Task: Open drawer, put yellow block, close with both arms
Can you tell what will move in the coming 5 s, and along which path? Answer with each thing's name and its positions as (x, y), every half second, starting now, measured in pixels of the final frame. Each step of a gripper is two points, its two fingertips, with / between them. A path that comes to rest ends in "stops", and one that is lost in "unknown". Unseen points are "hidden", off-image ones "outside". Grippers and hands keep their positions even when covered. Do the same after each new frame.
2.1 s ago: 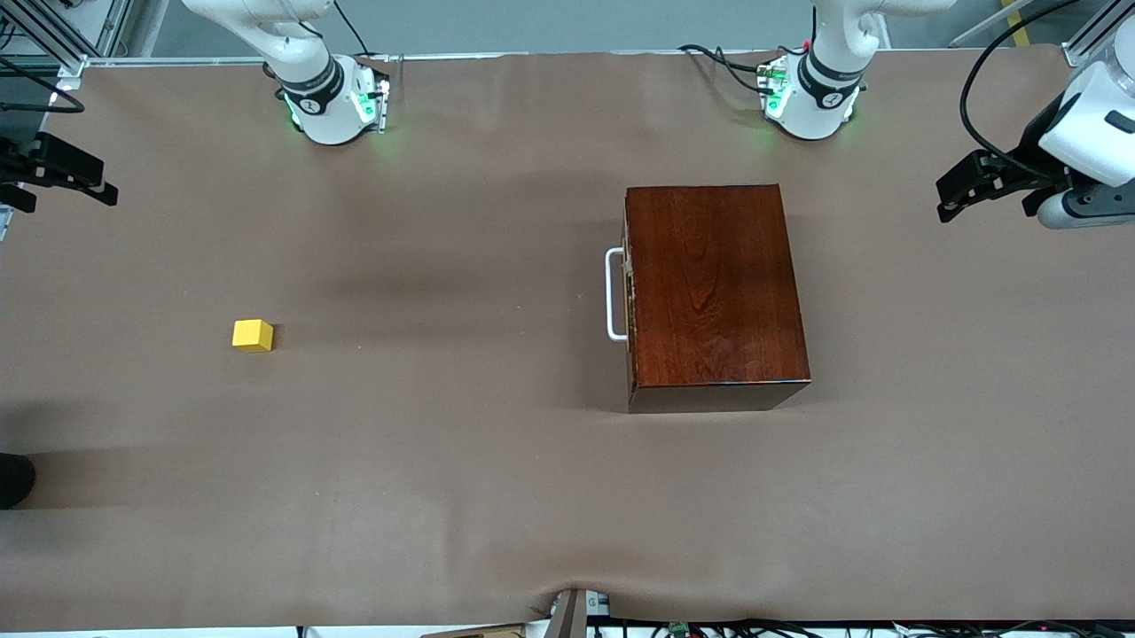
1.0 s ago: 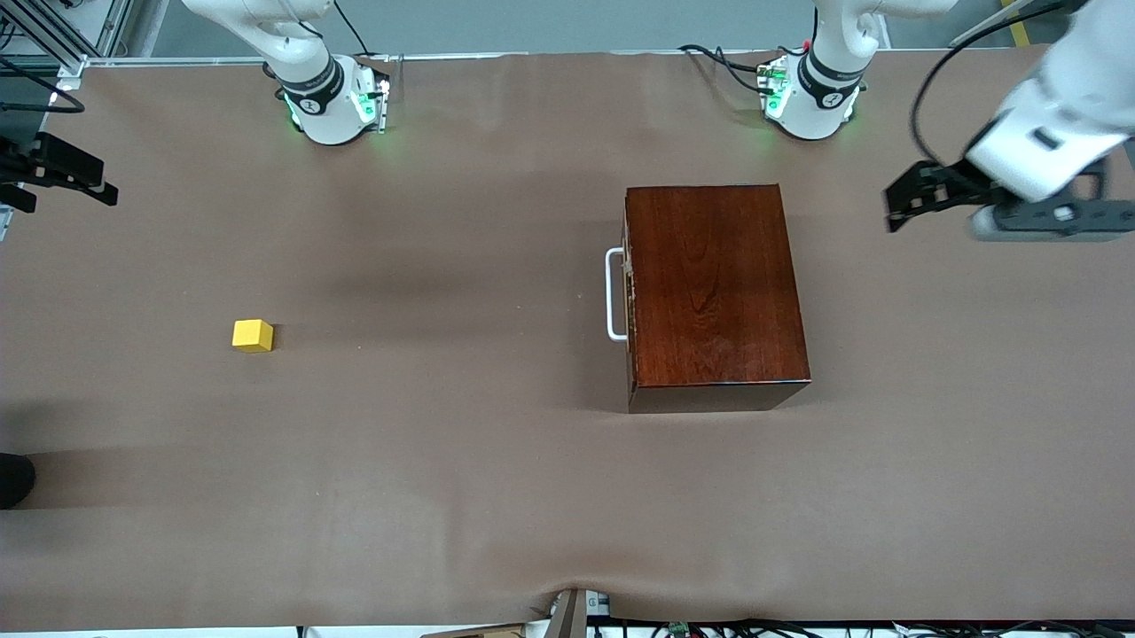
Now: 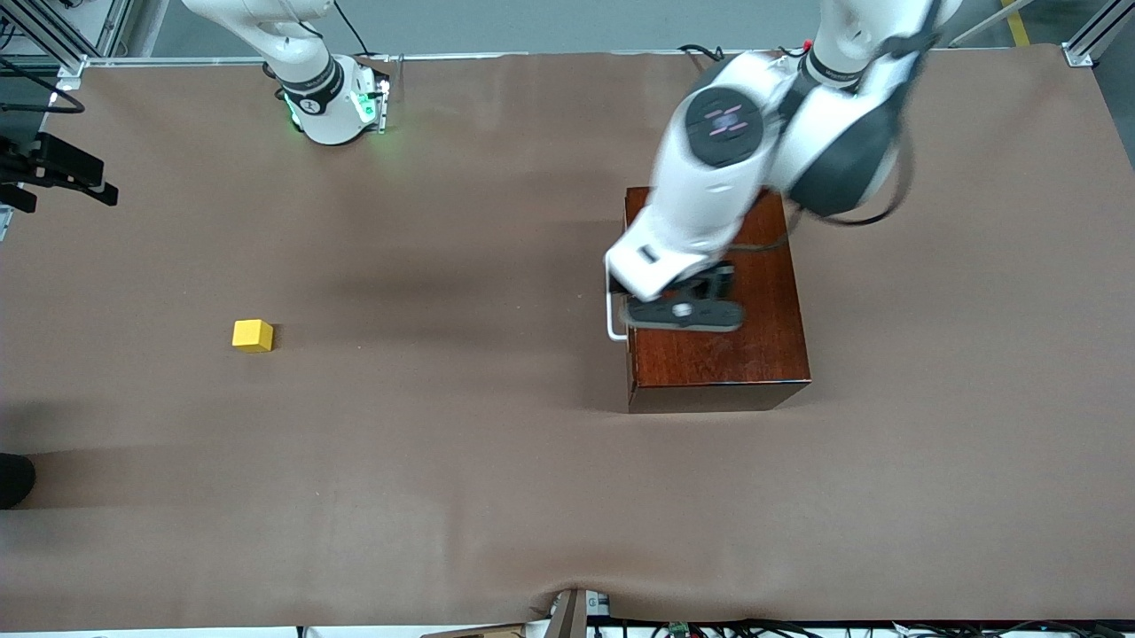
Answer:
wooden drawer with white handle: (695, 294) (695, 294) (695, 294) (695, 294) (695, 294) (679, 294) (658, 294) (649, 294) stops
robot's left gripper: (631, 301)/(695, 304) (558, 324)/(615, 324) (551, 316)/(602, 314) (563, 315)/(612, 307) (565, 316)/(613, 307) (546, 321)/(594, 308) (521, 326)/(568, 309) stops
robot's right gripper: (38, 204)/(113, 198) (38, 204)/(113, 198) (38, 204)/(114, 198) (37, 204)/(113, 198) (37, 204)/(112, 198) (37, 204)/(112, 198) (36, 207)/(112, 200) (31, 227)/(107, 221) (44, 261)/(114, 259) (70, 309)/(135, 308) (111, 338)/(169, 339)

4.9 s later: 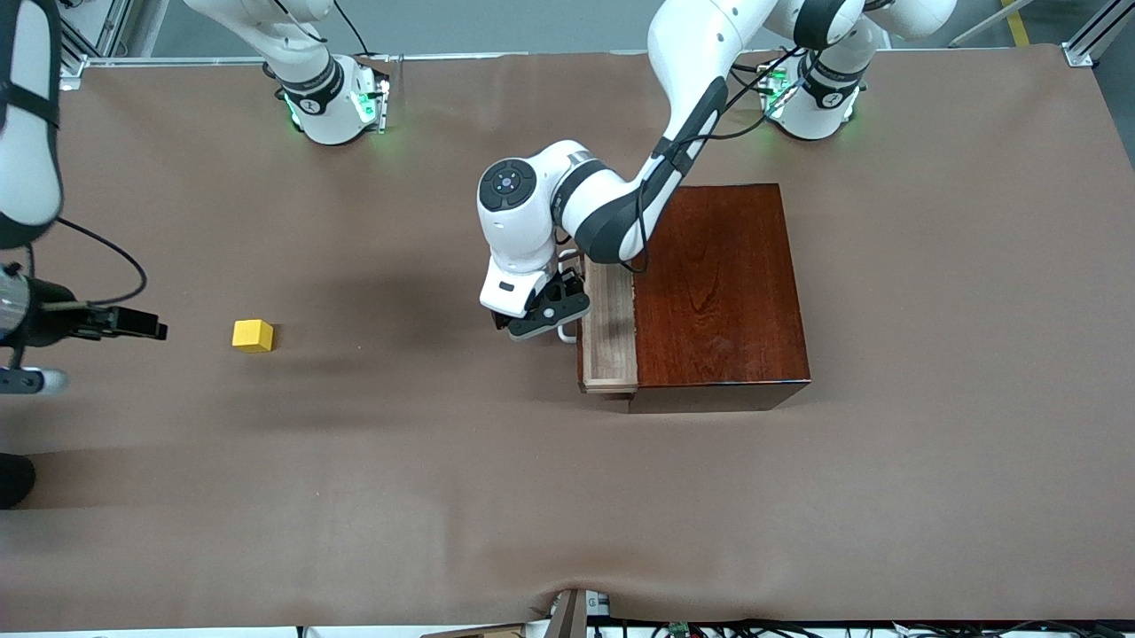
yellow block: (252, 335) (252, 335) (252, 335) (252, 335) (252, 335) (252, 335) (240, 327) (239, 304) (287, 276) (415, 235) (518, 236)
robot's left gripper: (518, 329)/(564, 310) (507, 322)/(554, 305) (507, 308)/(554, 290) (527, 283)/(580, 267) (618, 265)/(681, 244) (710, 265)/(780, 247) (841, 245)/(919, 232) (913, 226)/(996, 219) (916, 212)/(999, 206) (915, 206)/(996, 201) (901, 211)/(979, 206)
robot's right gripper: (100, 333)/(161, 333) (161, 352)/(212, 354) (183, 345)/(230, 349) (198, 340)/(243, 344) (214, 337)/(258, 341) (231, 336)/(257, 338) (220, 329)/(246, 329) (218, 303)/(245, 309) (256, 273)/(285, 286) (390, 225)/(416, 247) (505, 223)/(518, 251)

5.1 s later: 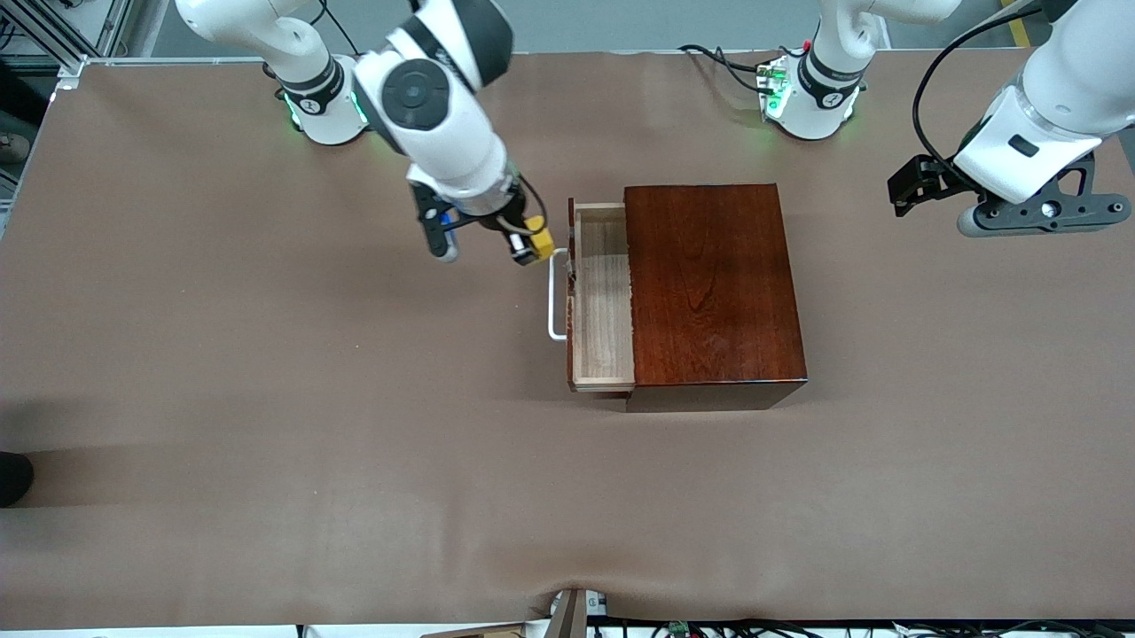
yellow block: (537, 239) (596, 252) (601, 265) stops
robot's left gripper: (900, 211)/(978, 207) (898, 211)/(976, 207) (897, 211)/(974, 208) (896, 212)/(973, 208) (907, 206)/(985, 202) (918, 205)/(997, 201) (925, 207)/(1004, 203) (919, 205)/(997, 203) (919, 204)/(993, 203) (914, 204)/(992, 203) (904, 204)/(982, 205)
robot's right gripper: (525, 227)/(535, 255) (585, 237)/(590, 267) (591, 250)/(595, 279) (599, 259)/(604, 286) (603, 254)/(609, 295) (573, 261)/(579, 315) (477, 261)/(495, 319) (346, 262)/(384, 311) (207, 239)/(266, 266) (94, 213)/(169, 211) (41, 227)/(118, 212)

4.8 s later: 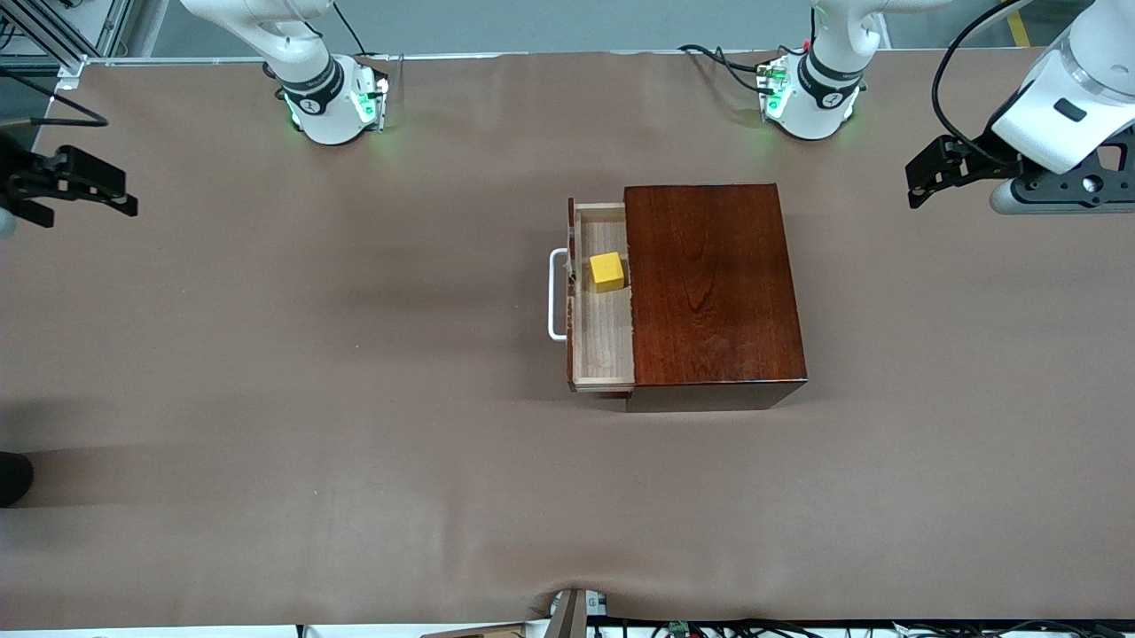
wooden drawer with white handle: (640, 294) (640, 294) (640, 294) (640, 294) (640, 294) (645, 294) (682, 294) (693, 294) stops
robot's left gripper: (914, 203)/(993, 202) (804, 224)/(878, 226) (630, 267)/(694, 257) (497, 291)/(546, 267) (482, 300)/(522, 273) (511, 302)/(548, 270) (555, 307)/(588, 270) (568, 308)/(599, 270) (586, 306)/(628, 268) (711, 279)/(777, 254) (827, 249)/(900, 231)

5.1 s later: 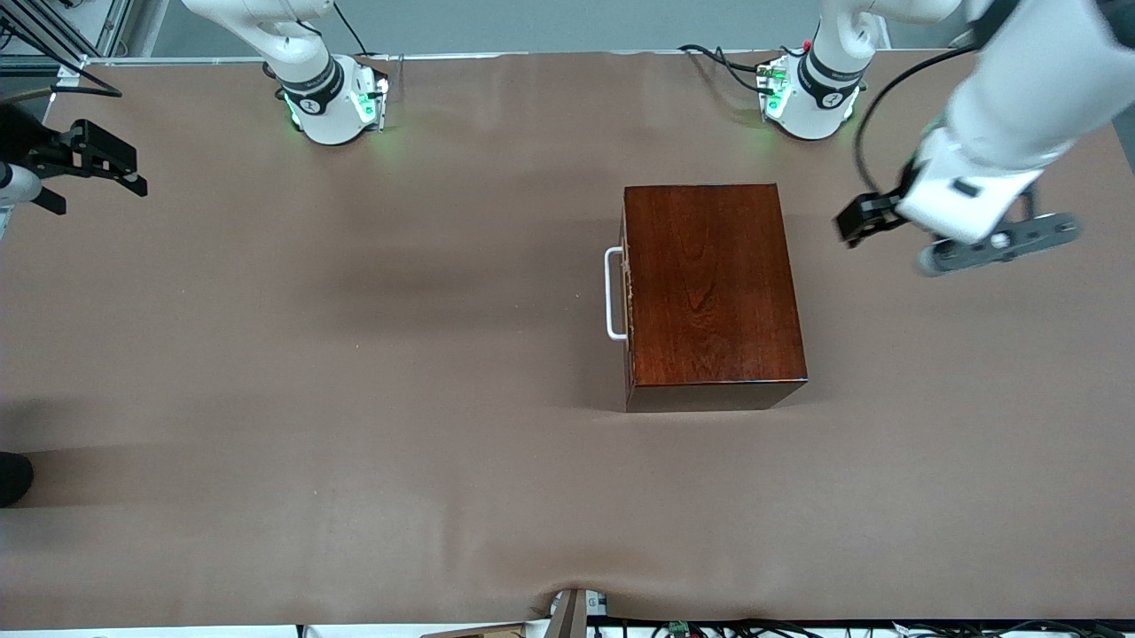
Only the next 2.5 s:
robot's left gripper: (852, 241)/(926, 223) (922, 214)/(997, 199) (948, 204)/(1027, 193) (952, 206)/(1031, 195) (939, 209)/(1017, 200) (937, 209)/(1016, 201)

